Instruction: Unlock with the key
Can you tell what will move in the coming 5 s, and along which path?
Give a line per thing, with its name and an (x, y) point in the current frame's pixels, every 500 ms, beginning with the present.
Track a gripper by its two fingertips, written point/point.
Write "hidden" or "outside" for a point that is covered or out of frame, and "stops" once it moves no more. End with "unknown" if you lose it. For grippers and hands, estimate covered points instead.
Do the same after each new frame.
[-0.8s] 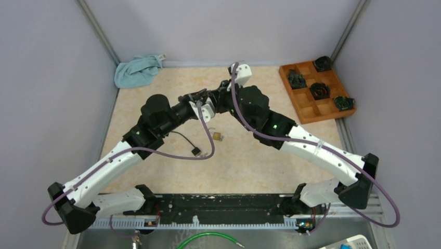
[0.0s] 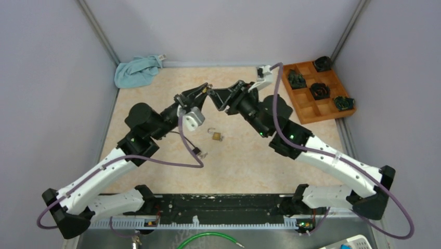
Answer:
brass padlock with key: (207, 89) (212, 90) (215, 92) (215, 94) (217, 95) (219, 99) (222, 114) (224, 129) (227, 141) (232, 149) (233, 150)
robot's left gripper: (208, 84)/(210, 87) (213, 86)/(215, 89) (218, 90)/(219, 93) (219, 93)/(220, 96) (219, 94)/(220, 97) (221, 94)/(222, 96) (210, 88)/(218, 109) (184, 94)/(194, 113) (165, 115)/(179, 127) (165, 121)/(179, 130) (160, 120)/(176, 124)
robot's right gripper: (209, 89)/(217, 89) (232, 104)/(238, 99) (216, 105)/(221, 99) (214, 102)/(217, 98) (214, 101)/(215, 101) (216, 104)/(216, 104) (220, 111)/(220, 111) (227, 127)/(227, 127) (227, 147)/(228, 147) (229, 149)/(245, 142) (282, 117)/(302, 123)

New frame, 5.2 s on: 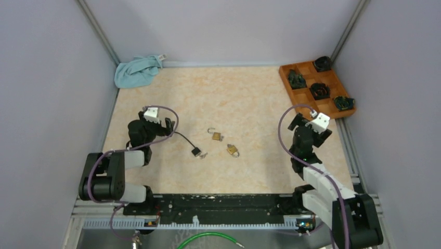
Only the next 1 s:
robot's right gripper: (300, 119)/(319, 130) (293, 121)/(313, 127) (290, 116)/(310, 121)

